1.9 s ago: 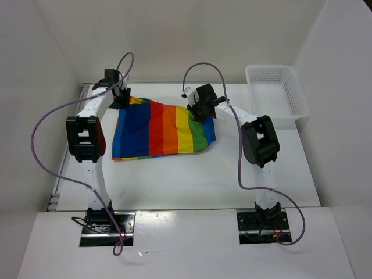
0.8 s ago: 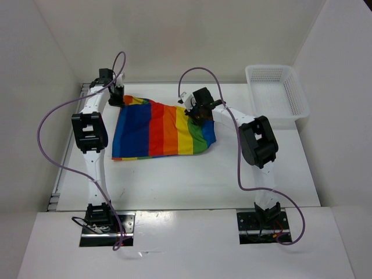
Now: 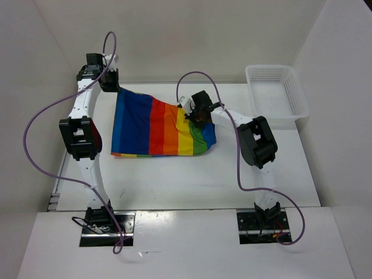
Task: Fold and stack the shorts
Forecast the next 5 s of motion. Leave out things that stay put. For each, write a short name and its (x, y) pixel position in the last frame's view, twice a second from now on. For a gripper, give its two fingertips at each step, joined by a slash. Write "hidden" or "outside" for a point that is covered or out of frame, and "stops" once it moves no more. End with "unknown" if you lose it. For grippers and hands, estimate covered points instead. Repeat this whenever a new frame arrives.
robot's left gripper: (121, 90)/(121, 90) (124, 97)/(124, 97) (115, 99)/(128, 99) (126, 108)/(139, 110) (129, 139)/(141, 141) stops
robot's right gripper: (196, 125)/(196, 125) (196, 125)/(197, 125) (195, 114)/(198, 111) (203, 114)/(204, 113) (204, 117)/(204, 117) (205, 102)/(206, 102) (199, 110)/(199, 110) (207, 139)/(207, 139) (201, 120)/(204, 118) (209, 140)/(221, 139) (205, 136)/(216, 136)

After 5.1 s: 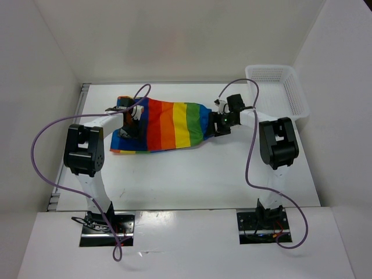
rainbow striped shorts: (158, 125) (158, 124) (160, 126) (165, 131) (167, 132) (166, 130) (173, 130) (178, 130) (179, 130) (179, 130) (184, 127)
robot's left gripper: (127, 140)/(140, 142) (127, 140)/(140, 142) (126, 143)/(139, 146) (127, 137)/(142, 139) (120, 145)/(135, 146) (120, 144)/(135, 146) (121, 140)/(135, 142) (178, 107)/(189, 113) (191, 120)/(201, 125) (191, 120)/(202, 127) (150, 117)/(165, 122)
robot's right gripper: (205, 136)/(214, 136) (208, 133)/(208, 133) (214, 144)/(214, 144) (213, 149)/(226, 145) (210, 141)/(222, 140) (214, 139)/(214, 139) (221, 129)/(221, 129) (227, 128)/(227, 128) (227, 128)/(227, 128) (227, 123)/(227, 123) (232, 118)/(232, 118)

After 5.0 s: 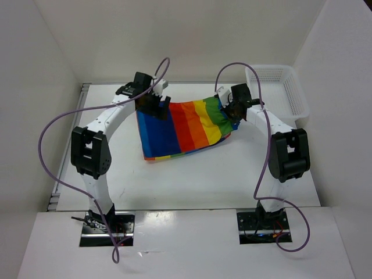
rainbow striped shorts: (183, 127) (193, 123) (187, 120) (178, 125) (175, 126) (173, 126) stops
robot's left gripper: (152, 114)/(167, 119) (150, 132)/(159, 134) (162, 130)/(164, 131) (159, 129)/(161, 130) (150, 127)/(158, 128) (134, 117)/(147, 118) (147, 121)/(160, 122) (145, 111)/(158, 113) (155, 130)/(161, 130) (156, 115)/(159, 116) (150, 123)/(156, 123)
robot's right gripper: (232, 119)/(232, 119) (238, 112)/(238, 112) (194, 109)/(194, 109) (174, 131)/(174, 131) (150, 135)/(154, 124) (170, 143)/(172, 133) (174, 148)/(176, 139) (165, 147)/(167, 141) (167, 147)/(167, 147) (163, 144)/(163, 144) (161, 152)/(162, 151)

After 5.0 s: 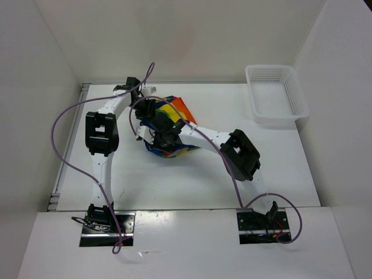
rainbow striped shorts: (171, 127) (171, 128) (171, 128) (171, 137) (169, 138) (169, 138) (169, 138) (169, 140) (168, 138) (173, 132) (175, 129)
robot's left gripper: (150, 122)/(156, 122) (141, 109)/(154, 111) (161, 138)/(169, 141) (155, 153)/(162, 155) (156, 119)/(167, 122) (141, 125)/(155, 128) (146, 133)/(150, 134) (147, 133)/(151, 134) (145, 128)/(150, 129) (145, 126)/(153, 127) (142, 105)/(157, 108)
robot's right gripper: (161, 152)/(161, 150) (164, 132)/(165, 129) (195, 138)/(195, 138) (197, 152)/(197, 152) (189, 111)/(194, 106) (184, 113)/(189, 108) (173, 111)/(177, 105) (175, 121)/(175, 120) (177, 115)/(177, 115) (183, 104)/(183, 104) (186, 97)/(193, 92)

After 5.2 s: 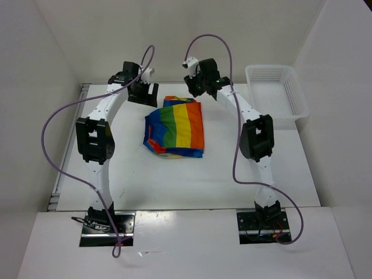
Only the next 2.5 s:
robot's left gripper: (143, 103)/(157, 106) (158, 122)/(161, 122) (154, 120)/(165, 122) (146, 91)/(161, 95) (81, 127)/(101, 124) (75, 131)/(96, 127)
robot's right gripper: (189, 93)/(194, 89) (191, 151)/(191, 151) (197, 153)/(197, 153) (194, 106)/(194, 105) (265, 112)/(274, 107) (259, 130)/(271, 125)

